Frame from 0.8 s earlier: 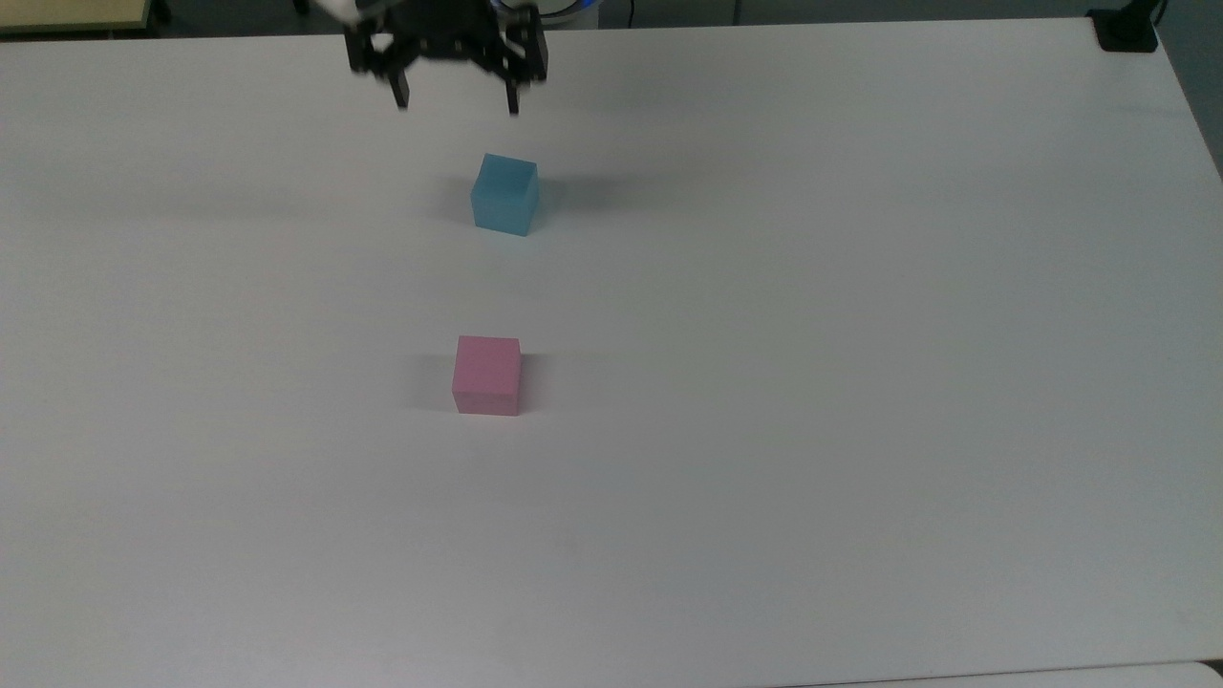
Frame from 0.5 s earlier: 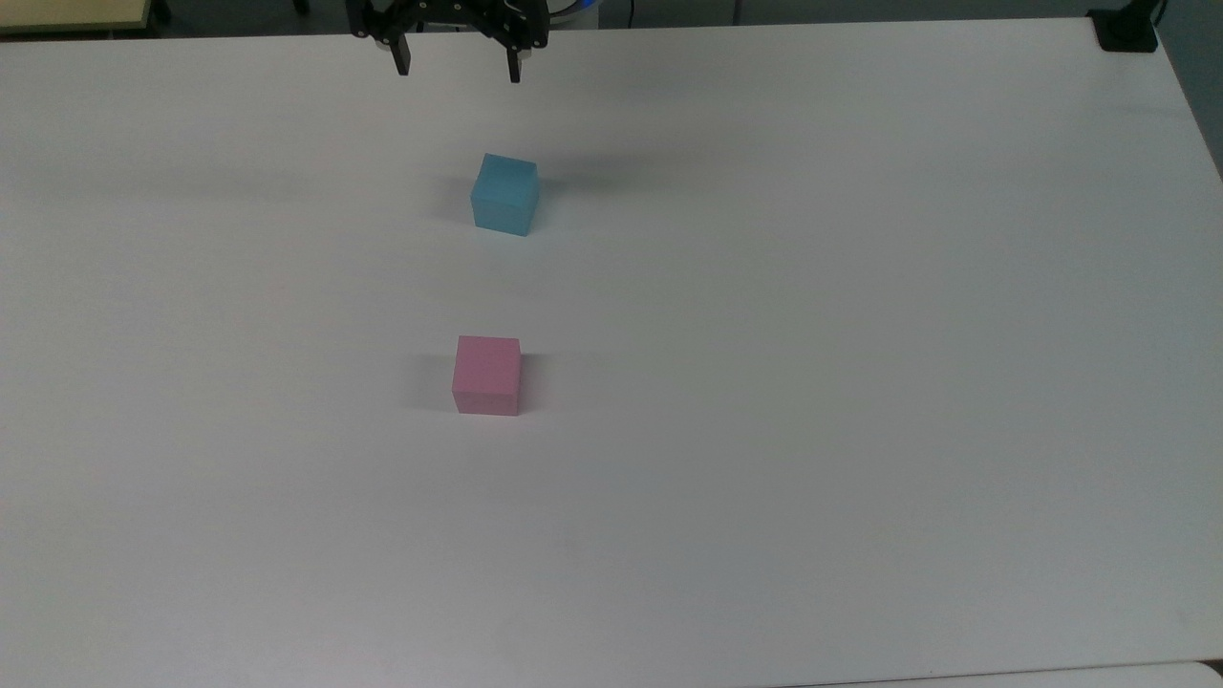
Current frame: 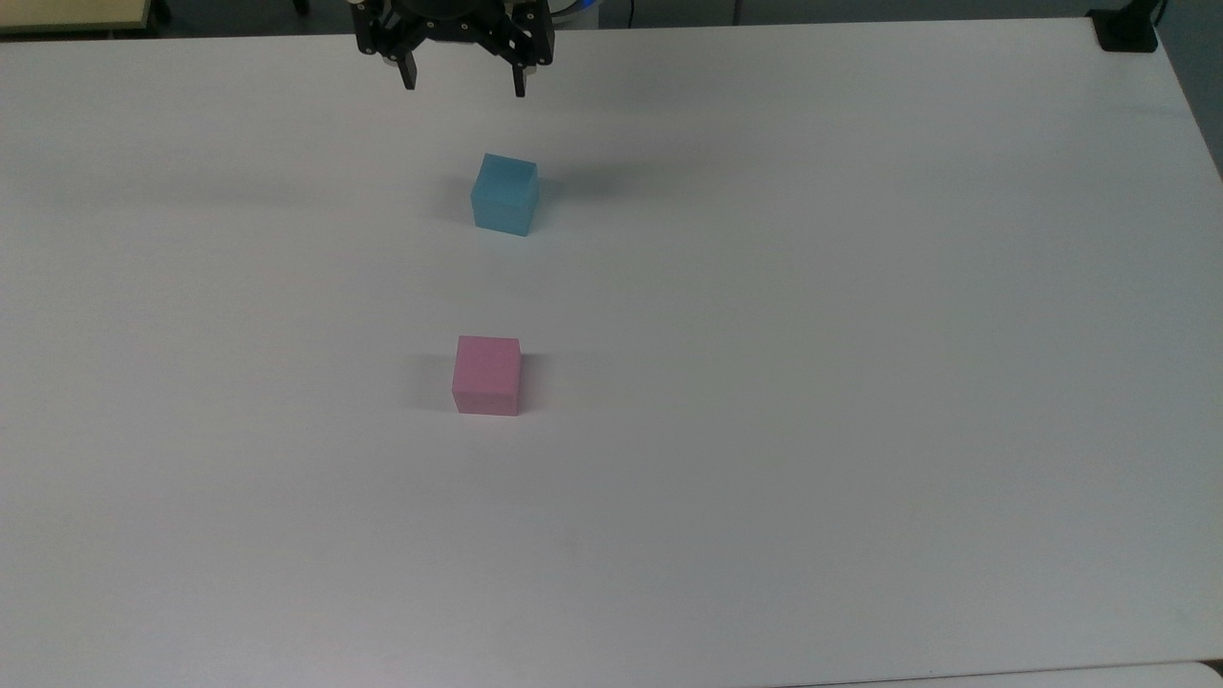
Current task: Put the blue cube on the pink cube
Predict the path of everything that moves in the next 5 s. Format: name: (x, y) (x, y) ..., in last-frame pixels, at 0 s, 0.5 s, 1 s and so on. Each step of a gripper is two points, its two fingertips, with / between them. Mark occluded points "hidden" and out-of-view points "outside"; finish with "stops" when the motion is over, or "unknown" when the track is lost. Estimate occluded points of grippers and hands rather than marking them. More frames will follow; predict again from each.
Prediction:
blue cube: (504, 195) (504, 195) (505, 195) (510, 196) (511, 192) (480, 156) (481, 251) (490, 318) (493, 343) (495, 352) (495, 354)
gripper: (418, 85)/(516, 91) (456, 118)/(547, 121) (466, 174)/(546, 177) (462, 197)/(539, 199) (492, 199)/(539, 198) (450, 149)/(507, 150) (450, 249)/(507, 250) (463, 319)/(517, 319) (464, 335)/(519, 335) (459, 347)/(527, 347) (398, 305)/(497, 314)

